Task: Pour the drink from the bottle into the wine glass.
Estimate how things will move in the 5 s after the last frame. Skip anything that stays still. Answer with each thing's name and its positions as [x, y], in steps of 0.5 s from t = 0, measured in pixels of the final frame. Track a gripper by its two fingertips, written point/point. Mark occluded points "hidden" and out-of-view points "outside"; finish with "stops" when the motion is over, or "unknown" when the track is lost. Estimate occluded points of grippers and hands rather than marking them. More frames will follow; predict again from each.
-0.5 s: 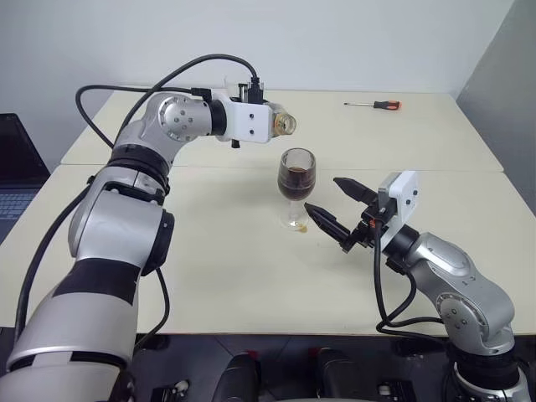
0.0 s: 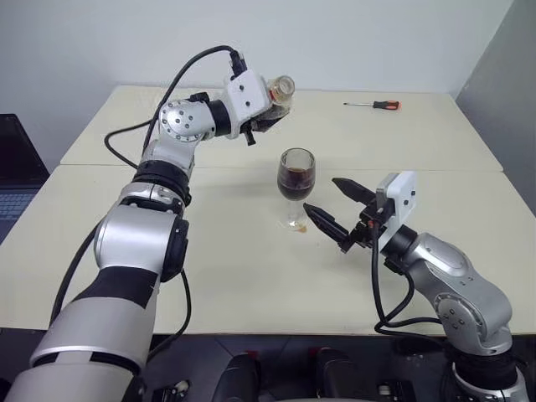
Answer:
clear plastic bottle of dark drink: [260, 109] [239, 126] [217, 144] [202, 169] [167, 187] [156, 189] [156, 194] [156, 189] [162, 181] [167, 180] [168, 179]
left gripper: [250, 90]/[278, 119] [224, 111]/[256, 129] [199, 132]/[233, 140] [181, 157]/[217, 159] [145, 176]/[181, 174] [134, 180]/[169, 176] [135, 186]/[170, 183] [134, 181]/[169, 178] [138, 175]/[180, 173] [140, 173]/[191, 171] [139, 182]/[192, 180]
right gripper: [303, 203]/[332, 179] [302, 211]/[330, 184] [300, 218]/[327, 189] [300, 229]/[324, 196] [296, 220]/[321, 183] [296, 218]/[321, 180] [296, 219]/[321, 183] [296, 217]/[321, 183] stops

